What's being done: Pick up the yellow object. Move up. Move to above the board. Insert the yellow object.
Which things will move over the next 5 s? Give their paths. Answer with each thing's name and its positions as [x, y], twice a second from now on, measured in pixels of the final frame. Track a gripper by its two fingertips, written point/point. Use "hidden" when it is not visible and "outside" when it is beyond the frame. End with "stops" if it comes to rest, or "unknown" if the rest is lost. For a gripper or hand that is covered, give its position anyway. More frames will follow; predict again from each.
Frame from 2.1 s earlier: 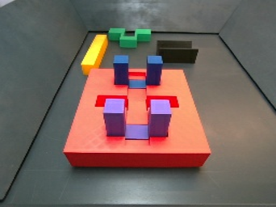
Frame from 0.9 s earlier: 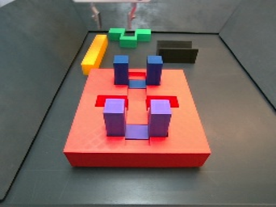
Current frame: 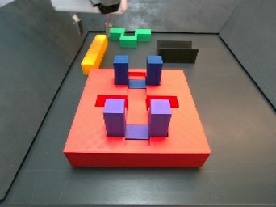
yellow bar: [95, 54] [95, 54] [95, 54] [95, 54] [95, 54] [94, 54] [94, 55] [93, 55] [91, 45] [79, 15] hidden
gripper: [107, 35]/[81, 34] [103, 39]/[78, 38] [106, 44]/[82, 43] [108, 50]/[84, 49] [107, 56]/[84, 55] [101, 56]/[91, 55] [102, 57]/[91, 57] [101, 57]/[90, 56] [98, 46]/[87, 45] [92, 7]/[79, 6] outside

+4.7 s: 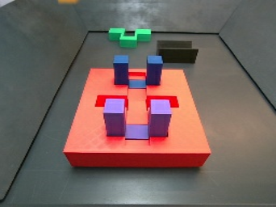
yellow bar: [69, 0] hidden hidden hidden hidden [166, 11] [164, 45] [159, 69] [144, 63] [138, 64] [136, 71]
gripper: outside outside outside outside outside outside [174, 47]/[153, 46] [167, 64]/[147, 63] [156, 61]/[136, 60] [150, 61]/[129, 60] [147, 67]/[127, 66]

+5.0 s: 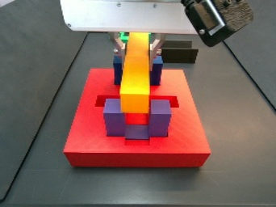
yellow bar: [136, 71] [137, 73] [140, 78] [138, 82] [134, 83] [137, 84] [136, 89] [140, 95] [139, 99] [137, 102] [137, 105]
gripper: [147, 67]/[127, 66] [146, 69]/[125, 69] [147, 72]/[126, 72] [149, 74]/[129, 74] [143, 76]/[123, 75] [146, 77]/[126, 76] [146, 83]/[126, 82] [149, 88]/[129, 87] [148, 92]/[129, 91] [145, 96]/[126, 94] [145, 98]/[126, 97]

